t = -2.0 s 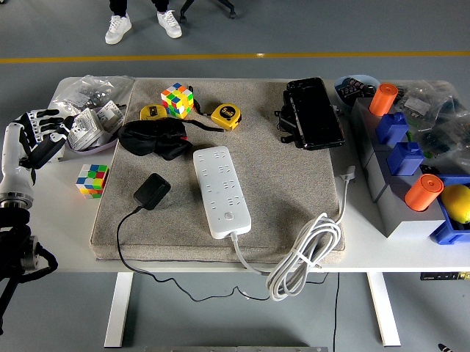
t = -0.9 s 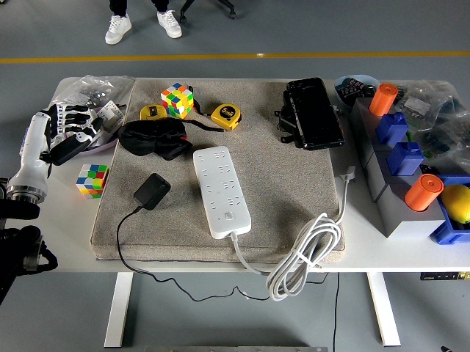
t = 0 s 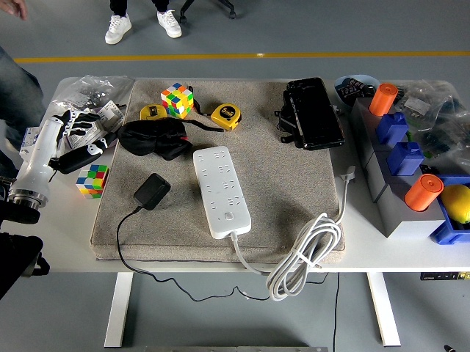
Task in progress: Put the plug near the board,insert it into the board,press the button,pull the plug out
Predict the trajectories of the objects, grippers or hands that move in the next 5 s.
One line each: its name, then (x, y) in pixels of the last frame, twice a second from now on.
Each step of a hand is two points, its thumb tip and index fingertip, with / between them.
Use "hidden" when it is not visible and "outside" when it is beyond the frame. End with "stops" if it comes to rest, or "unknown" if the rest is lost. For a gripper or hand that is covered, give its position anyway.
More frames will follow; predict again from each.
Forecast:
black power adapter plug: (152, 191) (152, 191) (141, 212) (156, 204) (161, 201) stops
left robot hand: (116, 135)/(100, 117) (111, 132)/(94, 113) (104, 127)/(86, 109) (104, 127)/(86, 109) (103, 129)/(86, 111) (117, 139)/(102, 120) (156, 181)/(142, 157) (167, 194)/(155, 164) (169, 194)/(156, 162) (178, 210)/(169, 173) (176, 212)/(171, 177)
human hand on the left: (25, 18)/(18, 15) (105, 155)/(101, 188) (140, 199)/(128, 224) (148, 194)/(152, 219) (113, 165)/(113, 187) (45, 116)/(35, 131) outside outside outside outside outside
human hand on the right: outside (143, 80)/(181, 84) (182, 159)/(231, 155) (185, 161)/(228, 157) (186, 164)/(228, 160) (185, 165)/(230, 163) (178, 109)/(214, 114) (126, 45)/(138, 50) (77, 10)/(84, 16) (86, 17)/(95, 23) (118, 44)/(133, 51)

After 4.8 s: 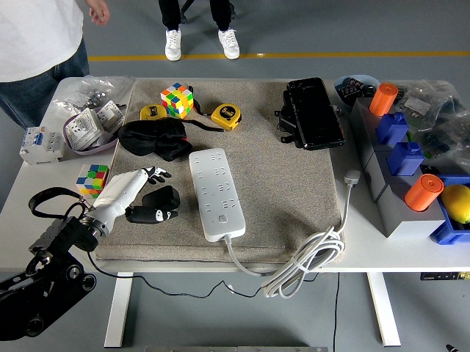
black power adapter plug: (161, 201) (160, 197) (161, 193) (174, 183) (188, 184) (186, 189) (184, 192) stops
left robot hand: (178, 214)/(171, 176) (174, 208)/(171, 178) (175, 203)/(172, 174) (187, 194)/(185, 164) (201, 195)/(200, 166) (199, 200)/(199, 172) (196, 203)/(197, 175) (195, 204)/(196, 177) (196, 205)/(195, 171) (189, 204)/(185, 163) (192, 206)/(183, 170)
human hand on the left: outside (28, 120)/(29, 137) (9, 127)/(6, 135) (2, 131)/(0, 137) (30, 125)/(16, 137) (47, 119)/(29, 131) (51, 117)/(33, 127) stops
human hand on the right: (93, 18)/(100, 25) (156, 84)/(183, 89) (179, 149)/(225, 149) (185, 161)/(228, 161) (183, 163)/(227, 164) (182, 166)/(227, 165) (181, 168)/(227, 166) (182, 170)/(228, 166) (183, 171)/(228, 166) stops

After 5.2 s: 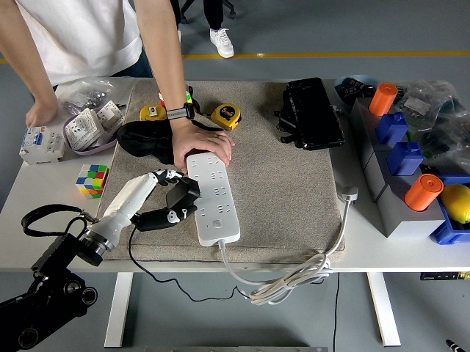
black power adapter plug: (183, 194) (185, 192) (190, 190) (194, 189) (194, 190) (191, 191) (189, 194) (189, 194) (189, 194) (193, 194) (193, 194)
left robot hand: (197, 208)/(186, 177) (203, 209)/(191, 178) (212, 208)/(201, 177) (220, 208)/(212, 180) (224, 207)/(218, 183) (226, 207)/(219, 184) (220, 204)/(212, 181) (209, 203)/(201, 180) (210, 213)/(200, 180) (218, 212)/(210, 182) (225, 209)/(219, 183)

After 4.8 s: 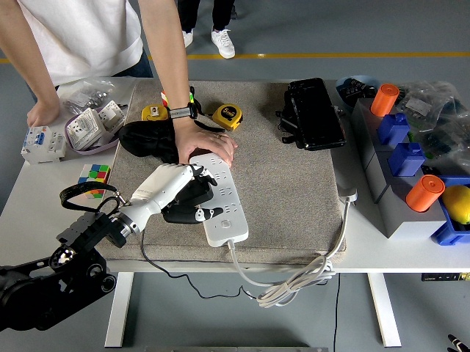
left robot hand: (222, 210)/(217, 185) (228, 206)/(222, 179) (228, 205)/(221, 177) (209, 219)/(204, 188) (203, 234)/(214, 207) (208, 234)/(224, 208) (210, 243)/(227, 220) (210, 245)/(227, 223) (209, 245)/(225, 223) (215, 229)/(230, 206) (215, 190)/(216, 165)

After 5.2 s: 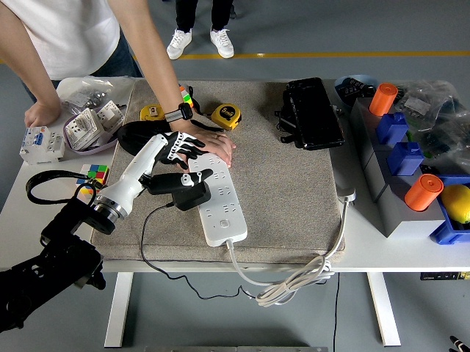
left robot hand: (212, 172)/(205, 145) (201, 159)/(187, 127) (199, 160)/(184, 127) (202, 165)/(188, 132) (211, 218)/(218, 190) (209, 248)/(225, 215) (213, 255)/(230, 221) (210, 256)/(228, 222) (209, 259)/(228, 224) (216, 226)/(228, 194) (215, 194)/(214, 163)

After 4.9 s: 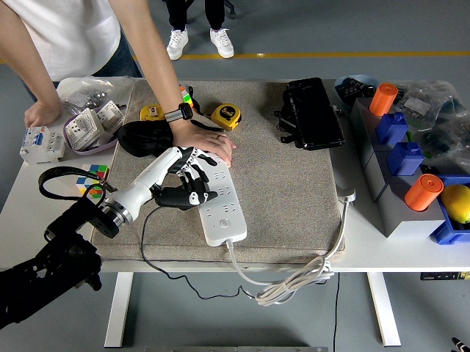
black power adapter plug: (191, 194) (191, 194) (191, 194) (191, 194) (191, 194) (192, 192) (192, 186) (171, 177) (154, 179) (149, 183) (149, 187)
left robot hand: (217, 194)/(217, 164) (208, 193)/(202, 160) (207, 204)/(201, 165) (206, 208)/(201, 173) (205, 207)/(202, 177) (206, 203)/(206, 176) (207, 197)/(206, 170) (186, 186)/(183, 159) (169, 188)/(166, 161) (164, 191)/(161, 165) (166, 176)/(155, 142)
human hand on the right: (187, 174)/(230, 166) (187, 174)/(230, 166) (187, 174)/(230, 166) (187, 174)/(230, 166) (187, 174)/(230, 166) (187, 174)/(230, 166) (187, 174)/(230, 166) (187, 174)/(230, 166) (187, 174)/(230, 166) (187, 174)/(230, 166) (82, 102)/(107, 101)

